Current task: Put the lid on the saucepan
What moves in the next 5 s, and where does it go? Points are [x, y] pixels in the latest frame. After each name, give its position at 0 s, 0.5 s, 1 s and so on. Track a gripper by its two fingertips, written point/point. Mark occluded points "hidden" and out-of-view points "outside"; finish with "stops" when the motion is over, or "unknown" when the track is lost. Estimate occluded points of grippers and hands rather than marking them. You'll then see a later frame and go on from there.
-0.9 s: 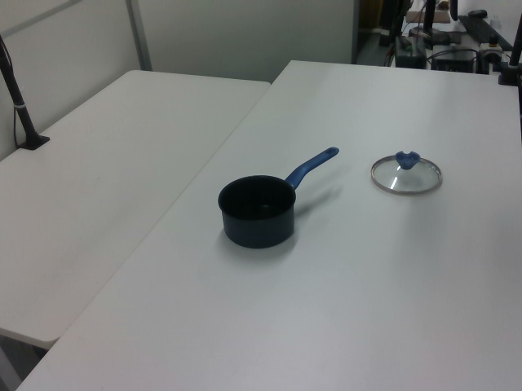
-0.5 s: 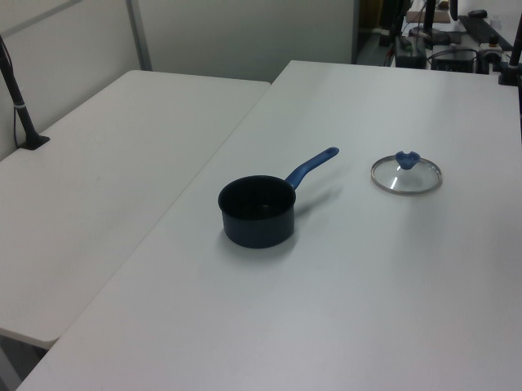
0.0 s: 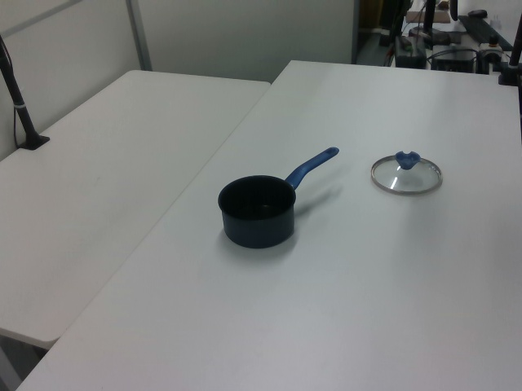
glass lid with blue knob: [406, 173] [406, 173] [406, 173] [406, 173] [406, 173] [408, 171] [376, 126] [303, 143] [267, 168] [255, 188] [255, 190]
robot gripper: outside [414, 42]/[412, 31] [416, 121]/[413, 101] [414, 147]/[412, 128] [409, 168]/[408, 154] [407, 167]/[407, 157] [374, 120]/[382, 113] [297, 134]/[316, 128] [260, 160]/[284, 153] [247, 181]/[272, 173] [247, 182]/[272, 175]

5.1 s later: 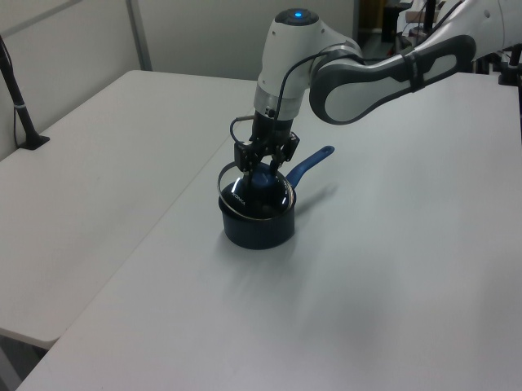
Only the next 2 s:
robot gripper: [247, 182]/[272, 175] [248, 183]/[277, 177] [264, 155]/[302, 147] [317, 116]/[351, 99] [356, 77]/[387, 60]

